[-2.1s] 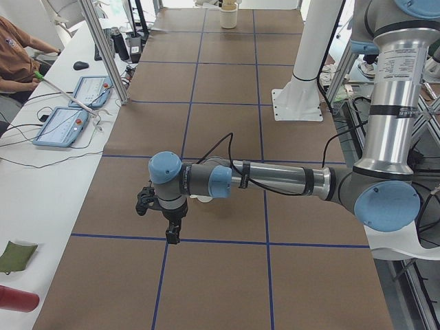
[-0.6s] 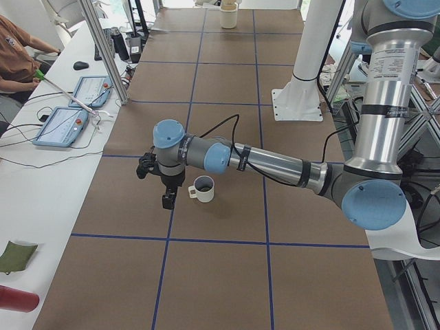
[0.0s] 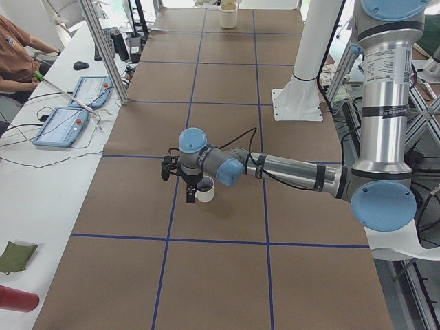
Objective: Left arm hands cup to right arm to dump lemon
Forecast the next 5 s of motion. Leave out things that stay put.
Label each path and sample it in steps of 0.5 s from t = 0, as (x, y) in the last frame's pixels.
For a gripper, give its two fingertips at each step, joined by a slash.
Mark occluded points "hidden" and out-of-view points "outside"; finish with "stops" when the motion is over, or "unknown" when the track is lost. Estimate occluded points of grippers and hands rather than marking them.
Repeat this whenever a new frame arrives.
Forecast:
white mug: (203, 189) (203, 189) (203, 189) (198, 178) (189, 153) (179, 129) (182, 110) (185, 91) (183, 84) (182, 78) (188, 75)
robot's left gripper: (191, 201)/(194, 181) (200, 200)/(202, 182) (203, 204)/(204, 187) (202, 195)/(202, 190) (194, 172)/(194, 172) (180, 134)/(180, 133) (182, 106)/(182, 106) (189, 91)/(188, 91) (185, 85)/(185, 85) (185, 78)/(185, 78) (188, 76)/(188, 76)
robot's right gripper: (221, 6)/(222, 2) (221, 6)/(222, 2) (221, 6)/(222, 1) (220, 5)/(221, 1) (217, 4)/outside (215, 7)/(213, 3) (203, 14)/(200, 10) (191, 31)/(186, 25) (196, 50)/(189, 43) (204, 63)/(197, 56) (208, 67)/(200, 59)

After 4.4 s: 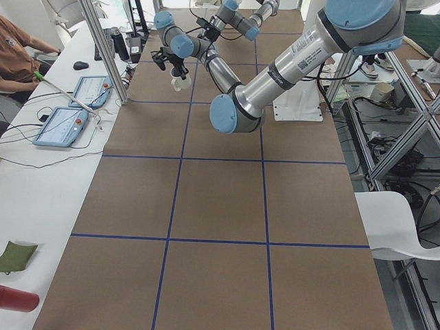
white mug: (181, 79) (186, 76) (192, 73) (196, 70) (199, 68) (200, 66) (201, 66) (202, 60) (206, 40) (209, 19) (215, 9)
robot's left gripper: (184, 80)/(184, 79) (187, 77)/(187, 76) (193, 72)/(193, 72) (200, 69)/(200, 68) (203, 65)/(203, 65) (205, 65)/(204, 65) (207, 66)/(202, 58) (197, 66)/(189, 54) (189, 74)/(181, 62) (188, 78)/(179, 66) (187, 95)/(181, 82)
robot's right gripper: (202, 60)/(194, 53) (207, 67)/(199, 59) (208, 69)/(200, 61) (209, 69)/(201, 61) (209, 70)/(201, 62) (209, 70)/(201, 62) (209, 70)/(202, 63) (207, 67)/(201, 60) (205, 50)/(200, 41) (212, 27)/(209, 18) (220, 16)/(218, 9)

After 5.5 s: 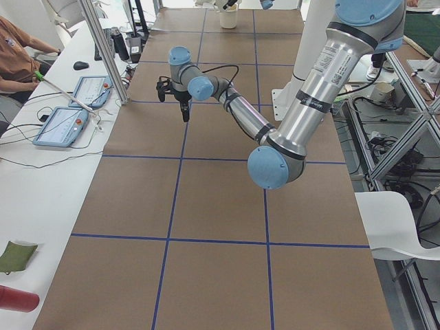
robot's left gripper: (186, 121)/(184, 106) (184, 127)/(183, 112) (185, 127)/(183, 112) (185, 125)/(184, 109) (185, 123)/(184, 107) (185, 122)/(184, 106) (184, 120)/(183, 104) (183, 117)/(183, 102) (182, 113)/(181, 97) (181, 108)/(180, 93) (180, 106)/(180, 91)
robot's right gripper: (225, 8)/(223, 3) (232, 6)/(231, 5) (235, 4)/(235, 6) (233, 2)/(235, 6) outside/(234, 6) outside/(232, 3) outside outside outside outside outside

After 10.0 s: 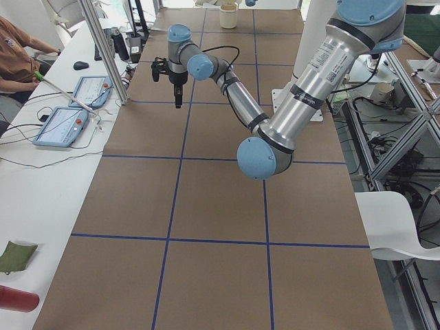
white mug: hidden hidden hidden (181, 1) (187, 15) (194, 30) (201, 45) (200, 53) (197, 59) stops
robot's left gripper: (178, 108)/(178, 93) (178, 109)/(178, 94) (179, 111)/(179, 97) (182, 114)/(182, 100) (186, 110)/(186, 95) (189, 106)/(188, 92) (192, 105)/(191, 90) (197, 95)/(196, 79) (196, 77)/(194, 61) (191, 73)/(188, 57) (195, 71)/(192, 56)
robot's right gripper: outside outside outside (184, 7)/outside (184, 23)/(182, 12) (191, 44)/(188, 33) (199, 59)/(196, 47) (199, 64)/(197, 53) (200, 67)/(197, 56) stops

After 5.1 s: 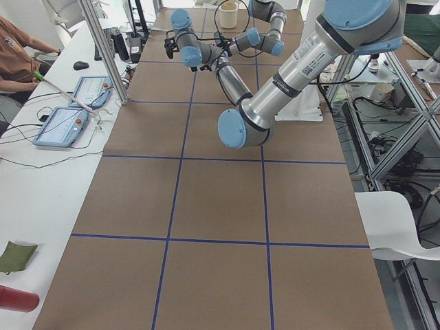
white mug: (197, 62) (197, 62) (197, 62) (197, 62) (196, 62) (196, 61) (177, 72) (157, 84) (150, 103) (160, 131) (169, 160)
robot's left gripper: (195, 71)/(193, 56) (200, 69)/(198, 56) (202, 68)/(200, 60) (202, 67)/(201, 61) (201, 65)/(201, 64) (200, 64)/(200, 63) (187, 64)/(186, 64) (163, 80)/(163, 79) (143, 101)/(143, 100) (144, 136)/(144, 135) (167, 164)/(167, 163)
robot's right gripper: (201, 69)/(199, 57) (201, 69)/(199, 57) (201, 69)/(199, 57) (201, 69)/(199, 57) (202, 69)/(199, 56) (202, 69)/(199, 56) (202, 69)/(199, 56) (200, 67)/(197, 54) (186, 55)/(183, 45) (179, 37)/(177, 31) (183, 20)/(183, 15)

